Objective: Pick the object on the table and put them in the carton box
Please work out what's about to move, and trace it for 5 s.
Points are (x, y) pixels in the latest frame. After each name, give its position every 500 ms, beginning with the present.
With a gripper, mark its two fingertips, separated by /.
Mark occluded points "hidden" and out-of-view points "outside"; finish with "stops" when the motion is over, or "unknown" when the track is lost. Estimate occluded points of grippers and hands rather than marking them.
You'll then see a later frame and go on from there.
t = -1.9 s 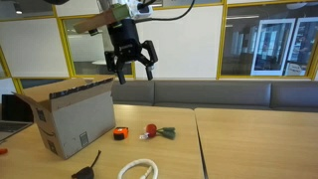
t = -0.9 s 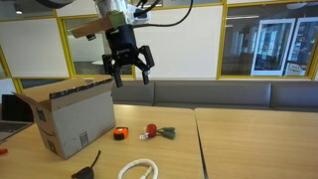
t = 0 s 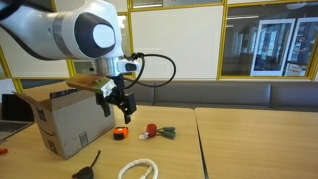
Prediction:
white rope: (139, 173) (139, 173) (139, 173) (139, 173) (139, 173) (139, 173) (139, 173) (138, 173) (138, 170) (138, 157) (141, 131)
gripper: (128, 123)/(109, 117) (128, 137)/(111, 130) (124, 146)/(109, 138) (123, 158)/(109, 148) (126, 168)/(113, 157) (130, 173)/(117, 162) (133, 175)/(120, 164) (131, 174)/(123, 167) (128, 169)/(126, 168) (130, 151)/(128, 150) (134, 112)/(132, 112)

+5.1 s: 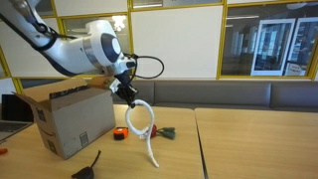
white rope: (142, 126) (118, 97) (77, 65) (69, 67) (66, 75) (71, 87) (74, 94) (77, 97) hidden hidden hidden
gripper: (134, 107)/(132, 107) (110, 70)/(108, 70) (66, 36)/(64, 36) (54, 36)/(52, 37) (53, 51)/(50, 51) (62, 75)/(60, 74) (65, 93)/(63, 93) (70, 103)/(64, 102) (76, 98)/(62, 95) (84, 69)/(70, 68) (92, 29)/(78, 30)

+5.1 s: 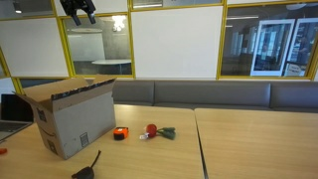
gripper: (95, 23)/(81, 25) (116, 37)/(102, 40) (125, 89)/(113, 86) (129, 120)/(119, 112) (137, 123)/(128, 115) (146, 125)/(139, 116) (149, 120)/(142, 112) (147, 120)/(141, 112) (147, 129)/(141, 121) (150, 136)/(144, 127) (154, 134)/(148, 125)

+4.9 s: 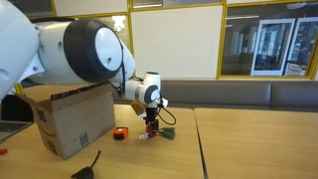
red plush radish with green leaves: (159, 132) (159, 132) (159, 132) (161, 128) (161, 107) (150, 76) (117, 51) (90, 51) (72, 67) (78, 85) hidden
gripper: (154, 134)/(148, 125) (154, 134)/(149, 126) (152, 132)/(150, 129) (154, 127)/(153, 126) (157, 104)/(156, 103) (146, 73)/(145, 72) (114, 44)/(113, 44) (66, 39)/(64, 38) (63, 62)/(61, 61) (74, 83)/(72, 82) (80, 91)/(72, 88)

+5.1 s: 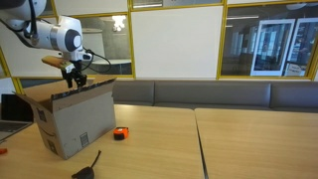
gripper: (80, 91)/(72, 88) (85, 84)/(73, 79) (92, 53)/(79, 50) (101, 55)/(88, 53) (97, 97)/(86, 93) (86, 125)/(77, 118) (79, 149)/(70, 140) (80, 161)/(71, 150) (78, 173)/(69, 162) (83, 177)/(72, 168) (89, 175)/(79, 165)

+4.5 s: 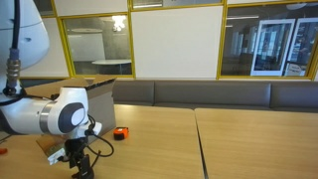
black and orange tape measure with strap: (84, 174) (84, 174) (84, 174) (85, 173) (86, 171) (87, 170) (96, 136) (88, 98) (77, 77) (71, 72) (71, 83)
gripper: (83, 177)/(73, 167) (89, 175)/(79, 165) (89, 177)/(79, 168) outside/(78, 170) outside/(79, 173) (92, 175)/(83, 166) (103, 140)/(95, 133) (98, 97)/(88, 94) (80, 67)/(69, 67) (78, 71)/(67, 71) (79, 83)/(68, 82)

